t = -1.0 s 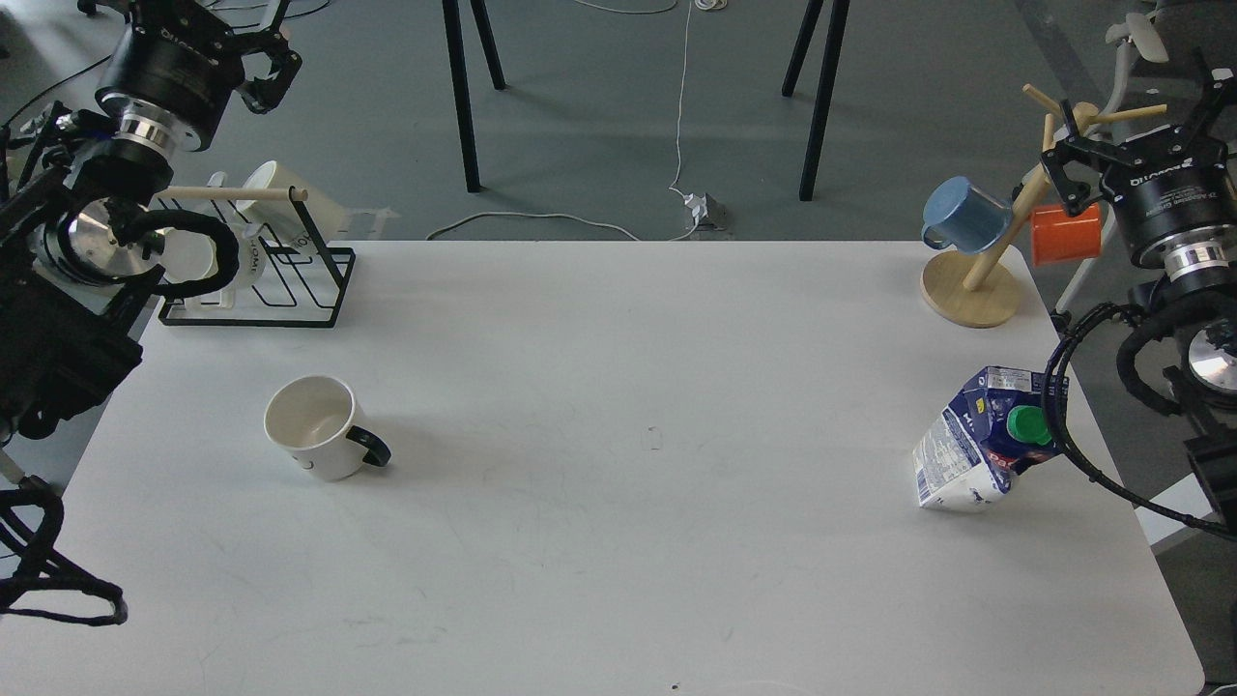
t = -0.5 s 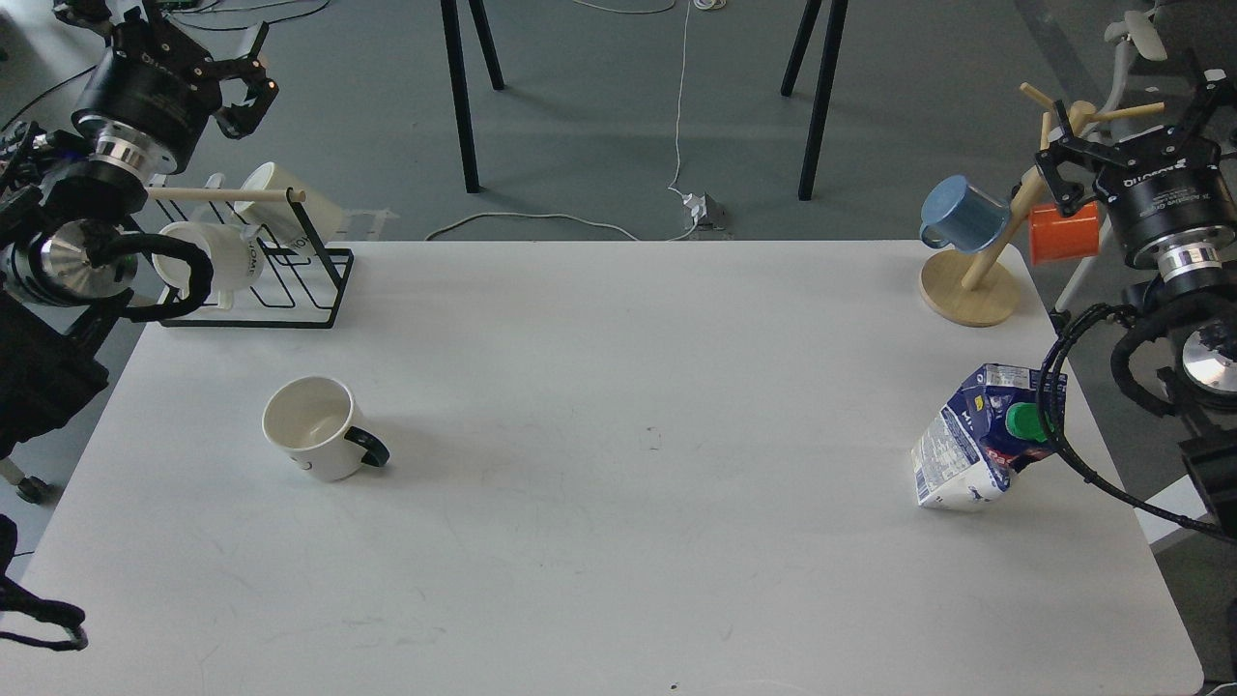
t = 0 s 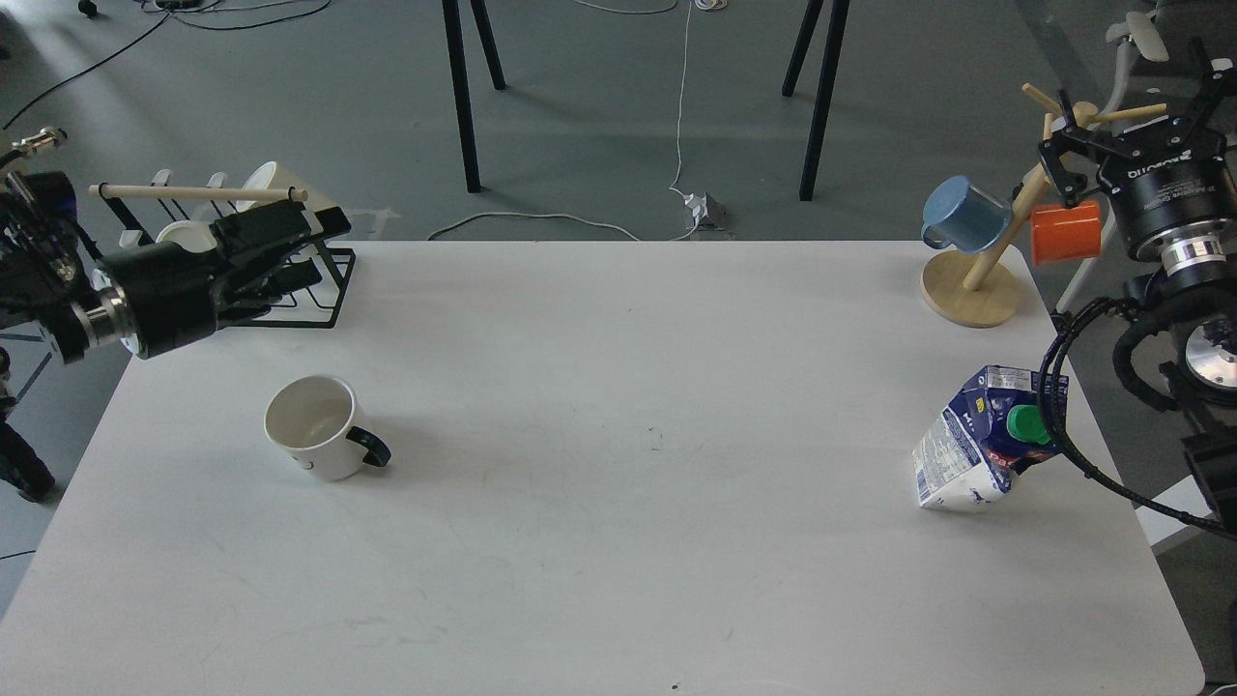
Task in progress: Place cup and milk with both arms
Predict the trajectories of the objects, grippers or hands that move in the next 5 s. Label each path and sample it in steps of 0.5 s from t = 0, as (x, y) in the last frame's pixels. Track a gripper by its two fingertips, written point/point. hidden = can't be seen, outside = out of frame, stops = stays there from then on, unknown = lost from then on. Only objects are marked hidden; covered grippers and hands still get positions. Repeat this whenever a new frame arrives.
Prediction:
white mug with black handle: (321, 427) (321, 427) (326, 427) (363, 422) (571, 383) (652, 424) (656, 433) stops
robot's left gripper: (337, 252)/(308, 295) (296, 402)/(246, 386) (297, 412)/(290, 410) (321, 394)/(321, 394) (534, 342)/(532, 341) (630, 389)/(625, 385) (647, 408)/(615, 379) (592, 172)/(555, 220) outside/(376, 70) (245, 10)/(334, 83) (244, 17)/(329, 91)
robot's right gripper: (1174, 53)/(1057, 97) (1176, 42)/(1057, 88) (1177, 41)/(1058, 87) (1176, 51)/(1058, 97) (1211, 44)/(1088, 91) outside/(1123, 88) outside/(1116, 113) outside/(1169, 188) (1222, 447)/(1112, 463) (1040, 525)/(953, 539) (1028, 462)/(945, 476)

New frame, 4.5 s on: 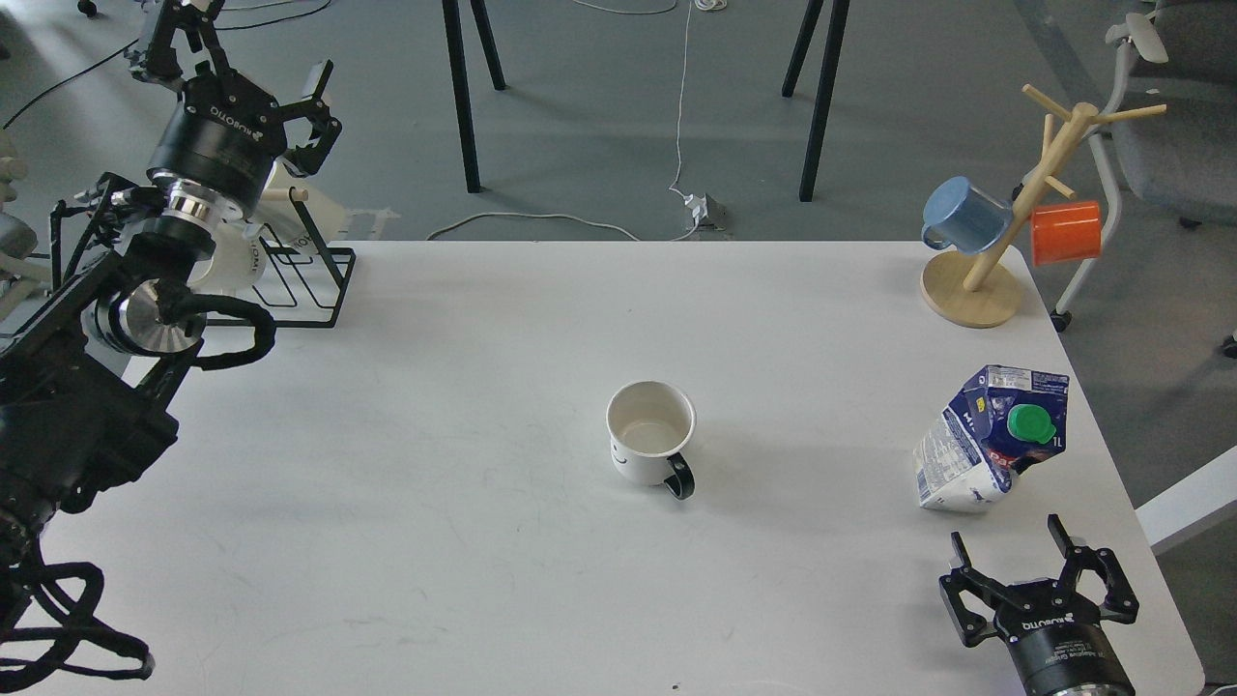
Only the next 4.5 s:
blue and white milk carton: (988, 439) (982, 436) (972, 432) (900, 418) (794, 418) stops
robot's left gripper: (245, 10)/(334, 83) (243, 18)/(328, 92) (238, 28)/(322, 101) (236, 33)/(318, 107) (249, 52)/(325, 126) (252, 57)/(327, 130) (252, 58)/(327, 131) (249, 57)/(325, 130) (230, 59)/(319, 121) (238, 67)/(326, 129)
robot's right gripper: (1037, 523)/(952, 537) (1026, 457)/(945, 471) (977, 453)/(949, 456) (899, 436)/(883, 438) (797, 437)/(782, 441) (832, 447)/(769, 461) (846, 464)/(765, 482) (956, 480)/(869, 512) outside/(1125, 199) outside/(1067, 44)

